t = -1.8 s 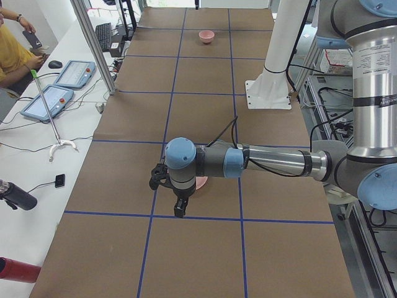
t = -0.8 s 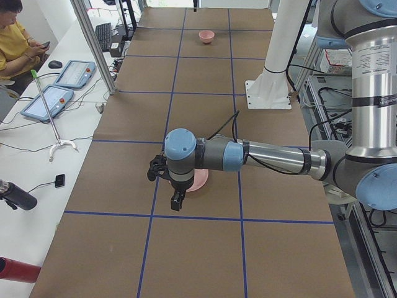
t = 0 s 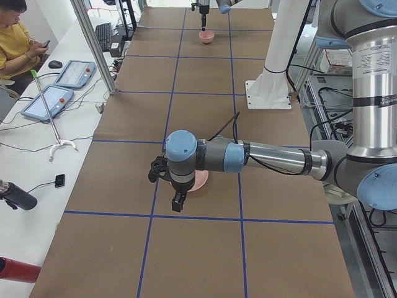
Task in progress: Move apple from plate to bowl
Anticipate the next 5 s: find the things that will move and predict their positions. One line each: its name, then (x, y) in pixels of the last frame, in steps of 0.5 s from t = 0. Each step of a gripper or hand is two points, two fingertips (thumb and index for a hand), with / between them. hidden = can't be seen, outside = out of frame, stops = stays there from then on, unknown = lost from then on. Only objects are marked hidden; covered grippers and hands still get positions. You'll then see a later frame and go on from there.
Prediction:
small pink bowl: (207, 37) (205, 37) (204, 37) (200, 43) (192, 56) (188, 67) (192, 76) (197, 85) (198, 88) stops
robot's right gripper: (206, 32)/(205, 28) (209, 35)/(208, 32) (208, 34)/(208, 34) (199, 36)/(199, 36) (192, 50)/(192, 50) (193, 67)/(193, 67) (198, 77)/(198, 76) (203, 83)/(204, 83) (204, 85)/(204, 84) (201, 85)/(204, 81) (187, 70)/(191, 64)

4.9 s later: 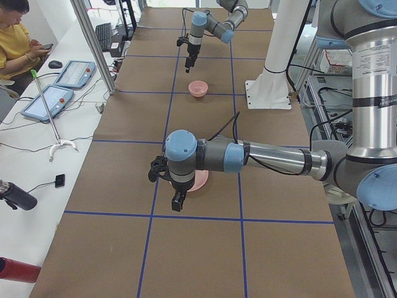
red-yellow apple: hidden hidden hidden (186, 167) (186, 167) (186, 167) (186, 166) (186, 165) (186, 164) (187, 153) (191, 122)
hand on the left: (43, 47)/(50, 50) (41, 47)/(49, 49) (39, 48)/(47, 49) (37, 48)/(46, 48) (38, 50)/(46, 52) (40, 53)/(45, 56) (41, 54)/(45, 58) (40, 54)/(44, 57) (39, 53)/(43, 56) (37, 54)/(40, 57) (29, 57)/(32, 60)
hand on the right: (40, 44)/(45, 50) (40, 44)/(44, 49) (39, 43)/(44, 48) (39, 43)/(43, 47) (40, 46)/(45, 50) (42, 50)/(47, 52) (43, 52)/(48, 54) (43, 52)/(48, 54) (43, 52)/(48, 54) (41, 50)/(45, 52) (35, 44)/(38, 47)
robot's left gripper: (179, 207)/(187, 186) (168, 201)/(177, 181) (168, 191)/(178, 171) (169, 177)/(177, 158) (175, 174)/(182, 157) (181, 171)/(187, 156) (182, 172)/(189, 158) (181, 176)/(187, 162) (181, 176)/(187, 163) (181, 163)/(187, 151) (184, 129)/(188, 119)
robot's right gripper: (190, 75)/(195, 69) (177, 48)/(179, 42) (181, 23)/(180, 17) (196, 8)/(194, 2) (201, 6)/(198, 1) stops

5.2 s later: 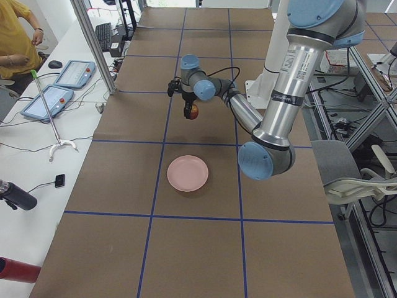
red-yellow apple: (192, 112) (194, 101) (197, 90) (198, 85) (198, 86) stops
hand on the left: (26, 58)/(29, 61) (38, 61)/(42, 62) (50, 64)/(55, 63) (56, 65)/(62, 63) (57, 65)/(63, 63) (57, 65)/(63, 63) (57, 65)/(63, 63) (56, 64)/(62, 62) (54, 63)/(59, 60) (51, 61)/(56, 58) (50, 62)/(56, 59)
hand on the right: (33, 42)/(35, 45) (42, 46)/(44, 50) (51, 50)/(53, 54) (55, 53)/(57, 57) stops
robot's left gripper: (188, 119)/(191, 109) (190, 94)/(191, 86) (194, 88)/(195, 81) (196, 91)/(196, 83) (196, 92)/(196, 83) (196, 88)/(197, 79) (195, 95)/(197, 85) (184, 121)/(191, 109) (172, 165)/(181, 149) (181, 204)/(187, 183) (179, 204)/(186, 183)

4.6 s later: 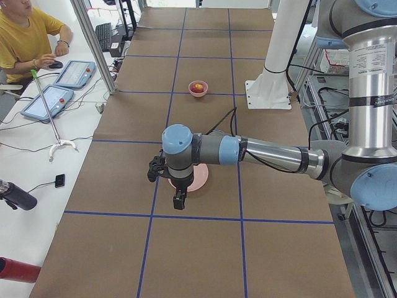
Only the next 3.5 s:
hand on the left: (51, 61)/(56, 57) (50, 63)/(56, 59) (49, 65)/(55, 61) (49, 66)/(55, 62) (49, 66)/(55, 62) (48, 66)/(54, 62) (40, 70)/(46, 66) (32, 74)/(37, 70)
robot's left gripper: (181, 207)/(187, 186) (178, 203)/(185, 183) (179, 214)/(185, 193) (180, 217)/(186, 196) stops

